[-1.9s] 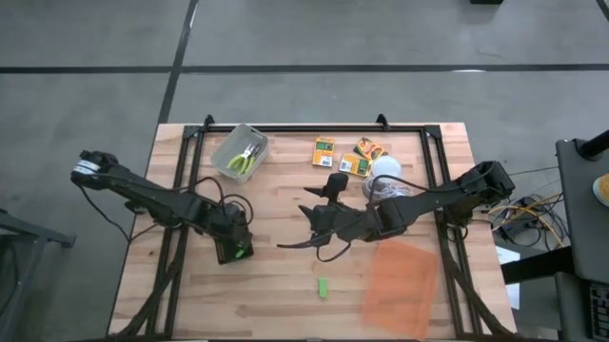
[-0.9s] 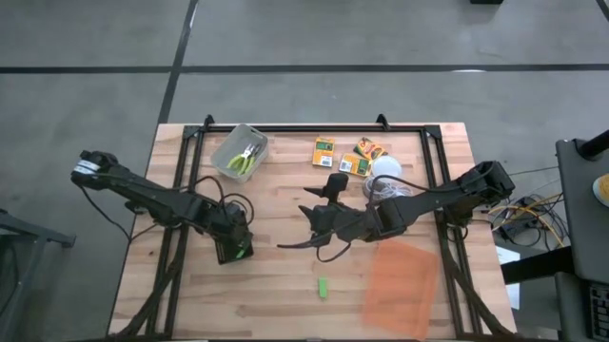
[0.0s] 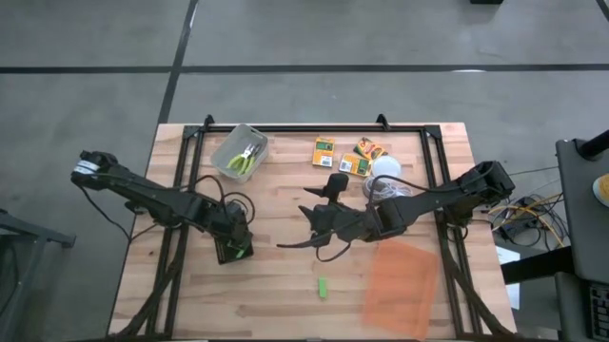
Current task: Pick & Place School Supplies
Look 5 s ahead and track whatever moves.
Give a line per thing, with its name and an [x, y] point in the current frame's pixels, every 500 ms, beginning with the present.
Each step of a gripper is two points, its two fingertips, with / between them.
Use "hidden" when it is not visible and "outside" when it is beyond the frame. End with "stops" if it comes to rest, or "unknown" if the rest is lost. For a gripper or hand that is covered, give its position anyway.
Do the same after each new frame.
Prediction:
robot's left gripper: [233, 238]/[242, 242] [243, 226]/[252, 230] [278, 193]/[283, 204] [280, 179]/[284, 193] stops
robot's right gripper: [300, 205]/[304, 189] [300, 205]/[304, 189] [300, 206]/[307, 190] [313, 247]/[321, 236] [314, 271]/[325, 265] [313, 290]/[326, 288] [316, 290]/[329, 287] stops

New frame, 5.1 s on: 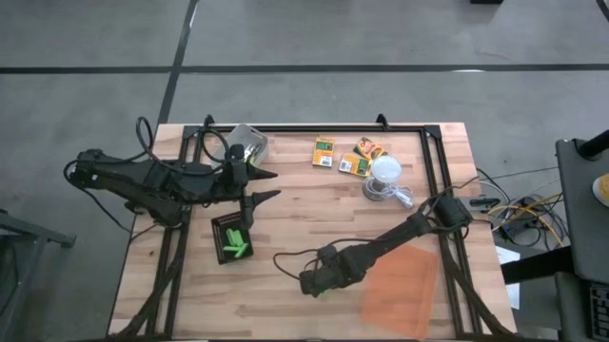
robot's right gripper: [318, 286]/[331, 283] [309, 284]/[321, 279] [304, 292]/[307, 277] [303, 287]/[304, 272] [308, 290]/[309, 276] [323, 291]/[323, 277] [338, 283]/[338, 269] [336, 281]/[339, 266] [341, 285]/[344, 271] [340, 290]/[342, 277] [342, 282]/[346, 269]

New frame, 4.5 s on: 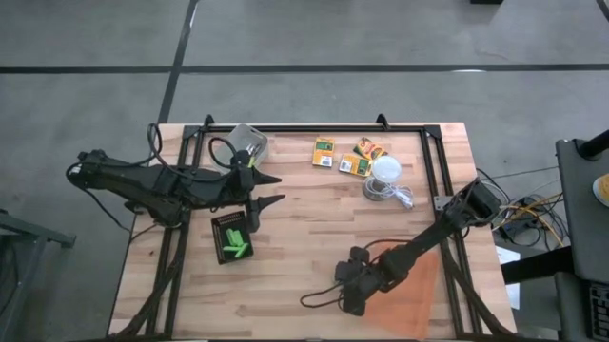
green highlighter: hidden hidden [349, 280] [349, 280] [347, 280] [336, 276] [315, 258] [305, 236] [301, 228] [298, 226] [296, 224]
robot's left gripper: [282, 180]/[285, 195] [282, 180]/[285, 195] [282, 180]/[285, 195] [282, 180]/[285, 195] [283, 178]/[287, 193] [280, 181]/[283, 195] [282, 197]/[284, 211] [285, 205]/[285, 219] [286, 213]/[285, 228] stops
robot's right gripper: [340, 290]/[342, 277] [342, 282]/[346, 269] [341, 282]/[343, 273] [345, 276]/[345, 274] [343, 277]/[344, 275] [333, 283]/[333, 282] [312, 257]/[313, 255] [306, 239]/[306, 237] [301, 232]/[302, 229] [297, 228]/[298, 225] [295, 226]/[295, 223]

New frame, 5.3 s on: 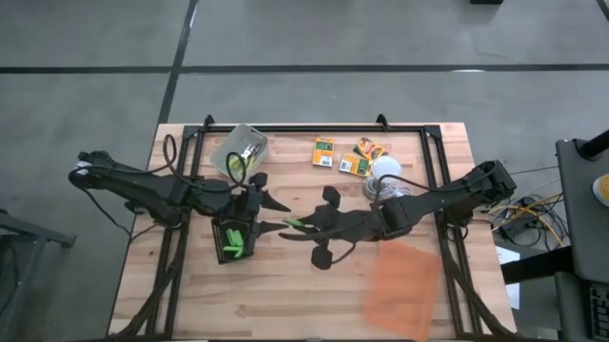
green highlighter: [294, 222] [294, 223] [294, 223] [294, 223] [294, 223] [289, 220] [271, 207] hidden [235, 237] [237, 236] [241, 237]
robot's left gripper: [291, 211]/[289, 226] [290, 219]/[289, 225] [290, 221]/[289, 224] [290, 220]/[289, 223] [290, 220]/[289, 223] [289, 217]/[289, 220] [260, 206]/[261, 208] [225, 223]/[227, 225] [231, 242]/[232, 243] [231, 237]/[233, 241] [231, 231]/[236, 239]
robot's right gripper: [294, 225]/[295, 223] [293, 227]/[294, 225] [293, 228]/[294, 225] [293, 230]/[294, 224] [292, 234]/[295, 219] stops

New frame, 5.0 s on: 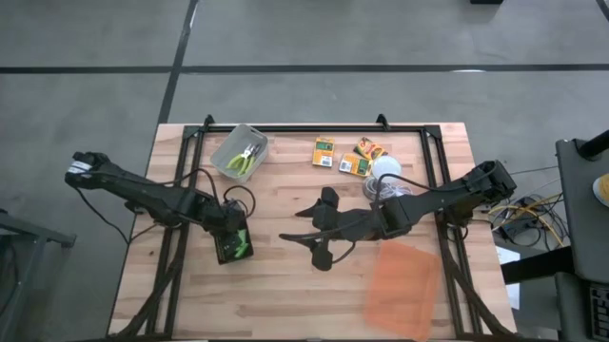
robot's left gripper: [231, 231]/[236, 239] [248, 219]/[253, 228] [251, 146]/[260, 158] [264, 158]/[268, 172] [271, 165]/[275, 181] [267, 144]/[275, 154] [300, 137]/[308, 143] [307, 128]/[314, 133] [306, 128]/[309, 138] [300, 128]/[302, 138] [304, 119]/[307, 130]
robot's right gripper: [292, 238]/[296, 216] [292, 238]/[296, 216] [290, 234]/[295, 214] [314, 207]/[322, 188] [328, 195]/[338, 179] [348, 168]/[361, 154] [363, 152]/[377, 139] [372, 151]/[385, 139] [347, 149]/[356, 133] [329, 130]/[337, 116] [355, 121]/[358, 110]

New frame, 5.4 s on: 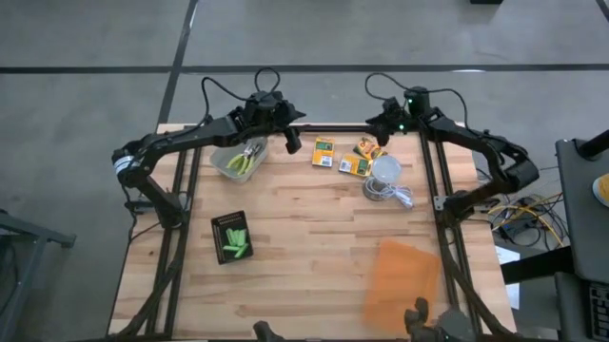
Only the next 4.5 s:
small white lamp with cord: [385, 180] [385, 180] [385, 180] [385, 180] [383, 187] [381, 195] [379, 205] [379, 214] stops
robot's left gripper: [305, 116]/[309, 125] [305, 115]/[309, 125] [305, 115]/[309, 125] [304, 117]/[309, 126] [304, 118]/[308, 127] [304, 118]/[308, 128] [303, 120]/[307, 130] [303, 120]/[307, 130] [303, 130]/[309, 131] [298, 129]/[305, 127]
robot's right gripper: [359, 128]/[364, 122] [378, 130]/[388, 129] [386, 150]/[398, 154] [386, 169]/[398, 172] [377, 175]/[388, 178] [370, 189]/[382, 190] [367, 212]/[379, 211] [362, 188]/[373, 188] [346, 129]/[352, 121] [341, 136]/[347, 127]

